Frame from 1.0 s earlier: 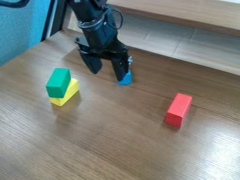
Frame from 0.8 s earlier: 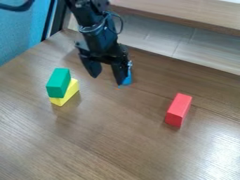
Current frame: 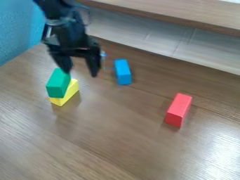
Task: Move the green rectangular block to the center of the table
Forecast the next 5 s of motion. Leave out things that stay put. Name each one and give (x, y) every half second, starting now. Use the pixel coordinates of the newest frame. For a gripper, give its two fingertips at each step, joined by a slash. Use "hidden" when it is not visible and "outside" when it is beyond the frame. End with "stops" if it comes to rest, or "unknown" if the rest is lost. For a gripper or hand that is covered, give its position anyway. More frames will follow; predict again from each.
green rectangular block: (58, 83) (58, 83) (58, 83) (63, 83) (69, 83) (76, 83) (106, 99) (124, 121) (127, 126) stops
black robot gripper: (67, 73)/(94, 77) (45, 73)/(73, 74) (36, 79)/(64, 79) (44, 84)/(69, 84) (56, 85)/(78, 87) (68, 87)/(87, 89) (99, 103)/(117, 109) (115, 126)/(133, 133) (113, 114)/(133, 121) (105, 93)/(129, 100) (97, 73)/(125, 79)

